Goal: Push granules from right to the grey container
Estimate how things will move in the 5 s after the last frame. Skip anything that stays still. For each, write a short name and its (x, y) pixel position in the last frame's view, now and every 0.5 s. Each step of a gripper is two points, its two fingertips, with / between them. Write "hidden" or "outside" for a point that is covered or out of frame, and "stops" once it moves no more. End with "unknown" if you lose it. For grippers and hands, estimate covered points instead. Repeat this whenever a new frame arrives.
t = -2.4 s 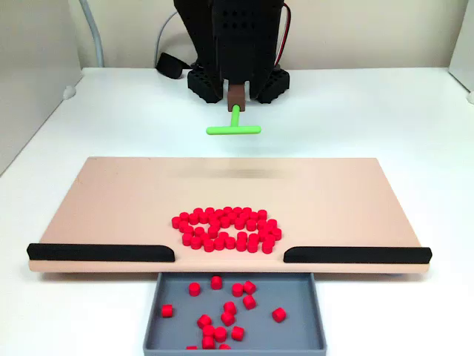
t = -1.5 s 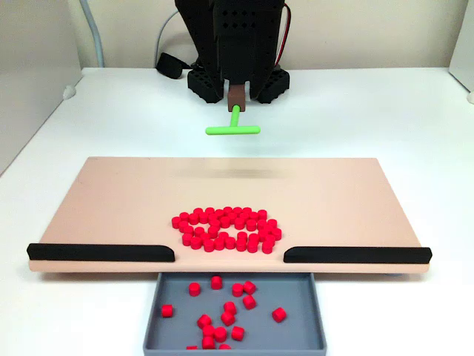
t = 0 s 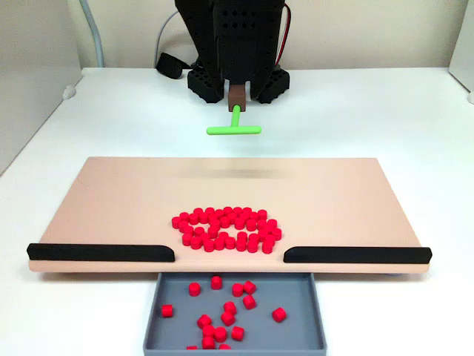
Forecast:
green T-shaped pusher with brown handle: (236, 112) (198, 114) (142, 116) (108, 137) (109, 179) (119, 195) (122, 207) (125, 213) (133, 215) (144, 217) (154, 220)
gripper: (228, 93)/(237, 94) (182, 96)/(190, 95) (109, 100)/(116, 97) (73, 132)/(80, 128) (71, 176)/(77, 171) (81, 193)/(87, 187) (82, 205)/(88, 199) (84, 214)/(89, 208) (93, 216)/(98, 210) (104, 219)/(110, 211) (112, 220)/(117, 213)

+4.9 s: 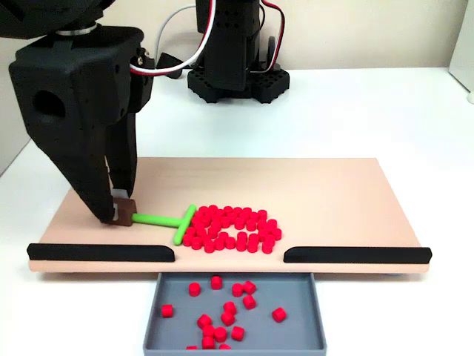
green T-shaped pusher with brown handle: (153, 219) (158, 223) (163, 227) (167, 229) (169, 234) (174, 237) (176, 241) (182, 228) (204, 168) (218, 142) (228, 127)
pile of red granules: (230, 228) (232, 229) (234, 230) (236, 231) (238, 231) stops
gripper: (111, 220)/(115, 213) (111, 220)/(118, 213) (120, 221)/(127, 215) (127, 224)/(134, 218) (128, 223)/(137, 218) (137, 224)/(146, 219) (144, 225)/(154, 220) (152, 214)/(162, 211) (184, 150)/(196, 150) (227, 82)/(237, 82) (231, 81)/(240, 81)

